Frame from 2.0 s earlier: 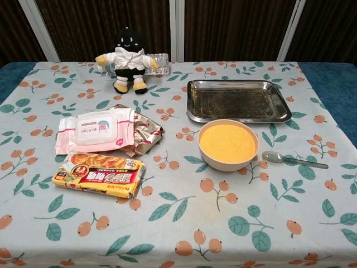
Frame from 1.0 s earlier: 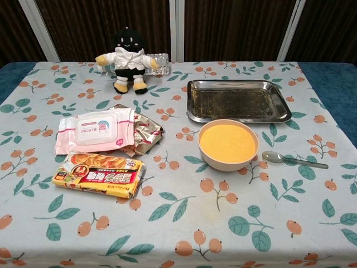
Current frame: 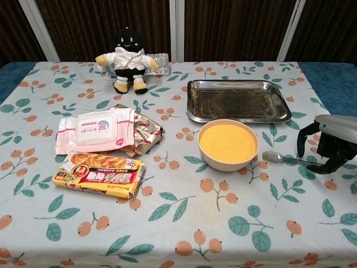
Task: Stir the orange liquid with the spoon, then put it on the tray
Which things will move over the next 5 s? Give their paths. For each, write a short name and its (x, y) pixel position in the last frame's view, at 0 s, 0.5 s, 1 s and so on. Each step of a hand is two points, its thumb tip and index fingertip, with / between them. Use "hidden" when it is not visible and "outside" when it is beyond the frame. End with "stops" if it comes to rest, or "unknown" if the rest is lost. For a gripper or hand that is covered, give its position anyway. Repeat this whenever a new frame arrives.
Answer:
translucent plastic spoon: (293, 160) (293, 161) (291, 162) (291, 160) (293, 156) (283, 109) (237, 130) (231, 130) stops
five-fingered robot hand: (307, 167)/(301, 156) (301, 167)/(298, 160) (298, 167)/(295, 160) (299, 162)/(295, 156) (301, 157)/(297, 152) (290, 110)/(284, 106) (244, 126)/(239, 123) (244, 131)/(232, 121) (242, 130)/(235, 124) (240, 131)/(235, 126) (241, 127)/(235, 123)

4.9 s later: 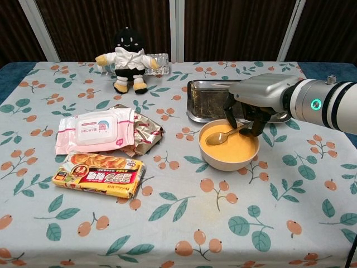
translucent plastic spoon: (232, 132) (235, 113) (244, 105) (233, 117) (230, 125) (237, 112) (231, 121) (231, 129) (237, 122) (232, 113) (231, 111)
five-fingered robot hand: (240, 131)/(235, 127) (244, 108)/(238, 106) (249, 94)/(243, 93) (239, 109)/(231, 108) (236, 117)/(229, 116) (245, 101)/(237, 99) (237, 111)/(229, 110) (236, 122)/(229, 122) (244, 114)/(237, 113) (239, 102)/(231, 100) (236, 99)/(228, 97)

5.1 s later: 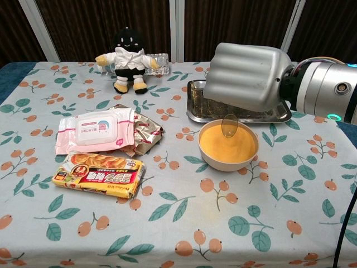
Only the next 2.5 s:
translucent plastic spoon: (231, 111) (237, 115) (243, 97) (247, 89) (244, 92) (240, 107)
five-fingered robot hand: (236, 99)/(228, 97) (242, 106)/(234, 104) (250, 87)/(243, 85) (255, 85)/(250, 81) (252, 90)/(249, 87) (252, 102)/(245, 83)

